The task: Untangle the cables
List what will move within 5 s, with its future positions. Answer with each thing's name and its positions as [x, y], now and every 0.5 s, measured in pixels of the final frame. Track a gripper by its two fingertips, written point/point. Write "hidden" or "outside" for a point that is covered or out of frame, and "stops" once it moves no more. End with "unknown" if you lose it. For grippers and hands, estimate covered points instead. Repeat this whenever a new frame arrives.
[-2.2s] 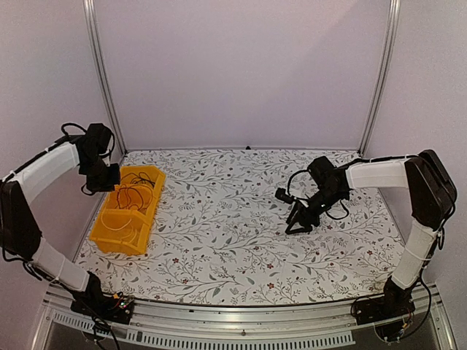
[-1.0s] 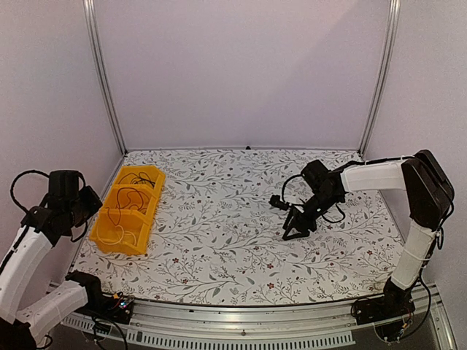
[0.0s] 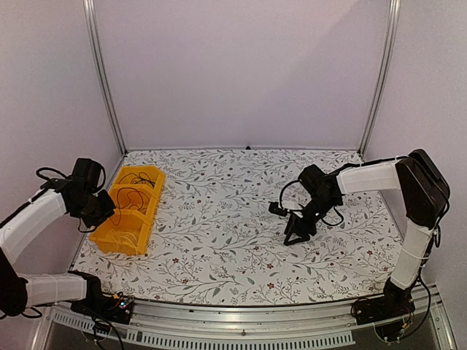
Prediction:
robot's left gripper: [106, 217]/[112, 213] [117, 214]/[125, 209] [120, 212]/[120, 212] [126, 196]/[126, 196] [121, 193]/[129, 191] [132, 256]/[143, 256] [136, 261]/[141, 261] [153, 244]/[154, 244] [125, 220]/[126, 220] [130, 226]/[131, 226] [121, 205]/[131, 203]

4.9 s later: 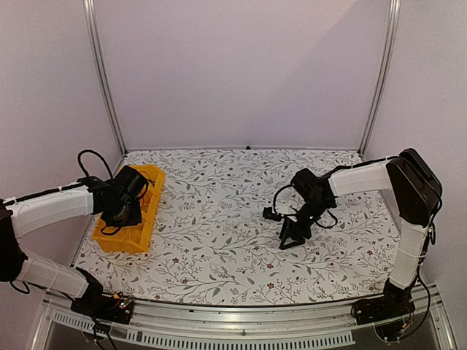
white cable: [252, 221] [252, 221] [252, 221] [252, 221] [255, 202] [262, 158] [274, 120] [273, 160] [276, 158] [264, 195] [243, 226]
white cable: [263, 223] [263, 223] [263, 223] [263, 223] [262, 192] [263, 128] [283, 87] [279, 128] [281, 124] [301, 93] [318, 75]
robot's left gripper: [124, 219]/[133, 218] [142, 178]/[154, 176] [222, 209]/[233, 211] [229, 215]/[240, 214] [241, 214]/[249, 213] [246, 222]/[247, 222] [233, 225]/[238, 225] [242, 193]/[254, 205] [253, 174]/[266, 186] [275, 188]/[276, 189] [243, 217]/[244, 217]
robot's right gripper: [282, 249]/[282, 239] [306, 204]/[310, 196] [285, 229]/[287, 216] [272, 231]/[272, 228] [262, 189]/[262, 189] [272, 111]/[272, 110] [299, 67]/[299, 67] [290, 108]/[290, 108] [293, 104]/[293, 103] [293, 105]/[293, 105] [337, 55]/[337, 55]

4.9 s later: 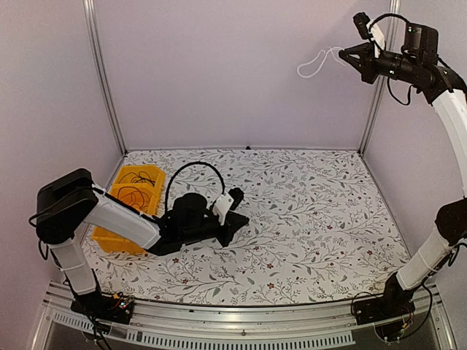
white cable: [249, 231] [218, 206] [158, 210] [124, 224] [121, 231] [123, 230] stops
white cable: [320, 62] [309, 128] [292, 180] [286, 193] [286, 193] [278, 189] [267, 184] [263, 185] [261, 187] [257, 190] [254, 194]
robot's left gripper: [247, 219]/[247, 219] [230, 188]/[230, 189] [167, 184]/[167, 184] [117, 203]/[117, 203] [114, 216]/[114, 215] [123, 227]/[127, 223] [111, 193]/[120, 184] [199, 156]/[212, 162] [252, 171]/[263, 178] [258, 179]/[259, 179] [258, 183]/[260, 183]
robot's right gripper: [338, 55]/[338, 55] [319, 122]/[319, 121] [295, 185]/[295, 184] [292, 189]/[292, 189] [292, 189]/[292, 189] [292, 192]/[292, 191] [280, 182]/[280, 181] [268, 171]/[268, 171] [268, 178]/[268, 178] stops

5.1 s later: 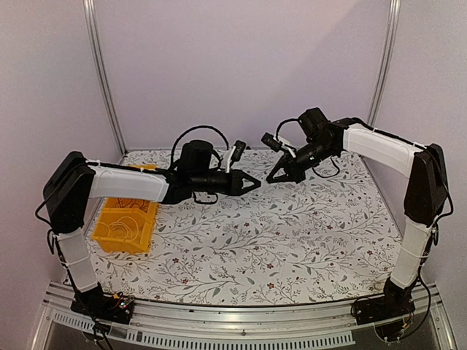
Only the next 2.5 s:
white cable: [254, 195] [208, 182] [168, 202] [128, 222] [123, 227] [121, 230]
robot's left gripper: [259, 184]/[259, 184] [226, 170]/[226, 170] [151, 194]/[151, 194] [120, 208]/[120, 207] [123, 214]/[123, 214] [130, 227]/[131, 227]
robot's right gripper: [268, 182]/[268, 181] [288, 203]/[290, 193] [297, 207]/[300, 198] [295, 210]/[298, 201] stops

